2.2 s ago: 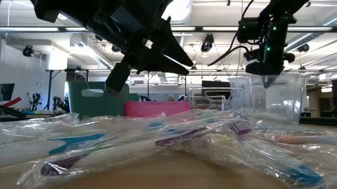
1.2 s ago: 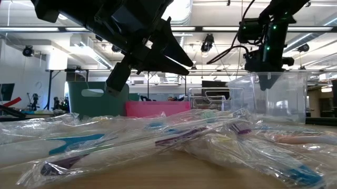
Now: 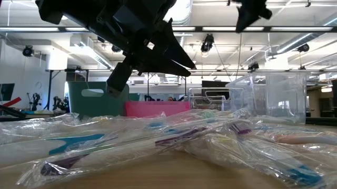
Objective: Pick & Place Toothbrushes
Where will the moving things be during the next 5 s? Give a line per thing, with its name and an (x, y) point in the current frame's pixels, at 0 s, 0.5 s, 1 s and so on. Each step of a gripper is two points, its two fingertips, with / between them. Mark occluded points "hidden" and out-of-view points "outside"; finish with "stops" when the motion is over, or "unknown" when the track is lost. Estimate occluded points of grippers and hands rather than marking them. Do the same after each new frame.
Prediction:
robot's left gripper: (190, 65)/(187, 72) (190, 65)/(187, 72) (190, 65)/(188, 71) (162, 98)/(161, 102) (135, 90)/(132, 94) (81, 43)/(80, 44) (50, 51)/(52, 52) (41, 59)/(46, 62) (24, 100)/(30, 103) (7, 120)/(14, 123) (7, 131)/(14, 133)
robot's right gripper: (237, 33)/(238, 34) (230, 7)/(230, 8) outside outside (239, 3)/(239, 3) stops

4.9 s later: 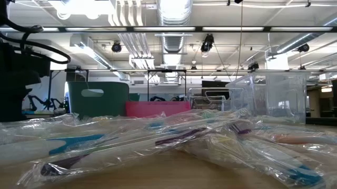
wrapped orange and white toothbrush: hidden hidden (21, 99) (52, 60) (94, 34) (127, 27) (159, 21) (168, 16) (171, 11) (185, 9) (194, 9)
robot's left gripper: (7, 131)/(14, 133) (9, 132)/(12, 133) (23, 106)/(25, 104) (85, 50)/(86, 47) (126, 7)/(127, 4) outside outside outside outside outside outside
robot's right gripper: (238, 3)/(238, 3) (238, 3)/(238, 3) (238, 3)/(238, 3) (235, 4)/(235, 4) (222, 10)/(222, 10) (218, 15)/(218, 15) (209, 2)/(209, 2) outside outside outside outside

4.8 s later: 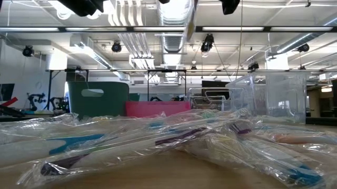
wrapped orange and white toothbrush: (194, 9) (195, 9) (197, 16) (201, 29) (205, 42) (206, 57) (205, 73) (203, 90) (204, 97) (206, 102) (207, 106)
robot's left gripper: outside outside outside (153, 1)/outside (140, 5)/outside (137, 11)/(134, 5) (135, 14)/(132, 9) stops
robot's right gripper: outside outside outside (197, 25)/(198, 25) (201, 39)/(202, 40) (200, 68)/(200, 68) (203, 83)/(203, 83) (203, 95)/(203, 95) (203, 103)/(204, 103) stops

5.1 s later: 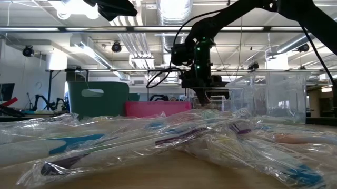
wrapped blue and white toothbrush: (274, 129) (274, 129) (274, 129) (274, 129) (274, 129) (274, 129) (274, 129) (274, 129) (274, 129) (274, 128) (266, 106)
robot's left gripper: (135, 14)/(132, 8) (135, 14)/(132, 8) (135, 14)/(132, 8) (135, 14)/(132, 8) (135, 14)/(132, 8) (135, 14)/(132, 8) (135, 14)/(132, 8) (135, 14)/(132, 9) (135, 14)/(132, 9) (138, 14)/(135, 8) (149, 37)/(152, 35)
robot's right gripper: (203, 105)/(206, 104) (201, 82)/(206, 82) (198, 44)/(201, 46) (213, 28)/(213, 29) (241, 44)/(242, 45) (264, 81)/(266, 78) (277, 89)/(282, 89) (256, 107)/(261, 106) (255, 129)/(259, 127) (258, 131)/(258, 131) (268, 114)/(269, 114)

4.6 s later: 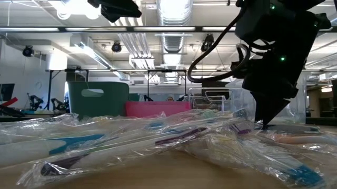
wrapped blue and white toothbrush: (274, 128) (264, 101) (253, 75) (248, 66) (248, 67) (245, 63) (232, 50) (230, 47) (232, 47) (222, 52) (201, 56)
robot's left gripper: (140, 16)/(138, 10) (154, 36)/(157, 33) (161, 31)/(160, 33) (173, 20)/(171, 29) (194, 39)/(190, 50) (204, 34)/(197, 55) (204, 34)/(196, 54) (195, 38)/(192, 47) (194, 41)/(193, 46) (188, 50)/(187, 54) (160, 45)/(158, 47)
robot's right gripper: (258, 131)/(258, 130) (266, 108)/(266, 107) (250, 75)/(251, 75) (240, 68)/(240, 68) (240, 68)/(240, 68) (235, 62)/(235, 62) (222, 50)/(222, 50) (219, 47)/(219, 47) (219, 47)/(219, 48) (222, 45)/(223, 51) (250, 47)/(253, 55)

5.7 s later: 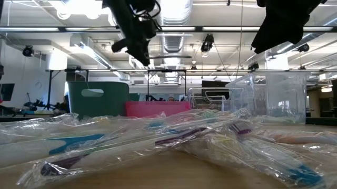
wrapped blue and white toothbrush: (167, 57) (165, 75) (164, 88) (164, 94) (164, 99) hidden hidden hidden hidden hidden hidden
robot's left gripper: (147, 64)/(145, 65) (150, 82)/(148, 83) (150, 86)/(148, 87) (156, 88)/(154, 88) (154, 99)/(152, 100) (160, 98)/(155, 102) (152, 85)/(146, 89) (144, 52)/(144, 54) (140, 39)/(140, 39) (135, 55)/(134, 55) (128, 70)/(126, 71)
robot's right gripper: (253, 47)/(256, 52) (259, 38)/(261, 42) (256, 36)/(257, 38) (252, 38)/(254, 39) (251, 39)/(253, 41) (251, 41)/(254, 43) (254, 43)/(255, 45) (247, 26)/(247, 26) outside (242, 2)/(242, 2) (228, 7)/(228, 7)

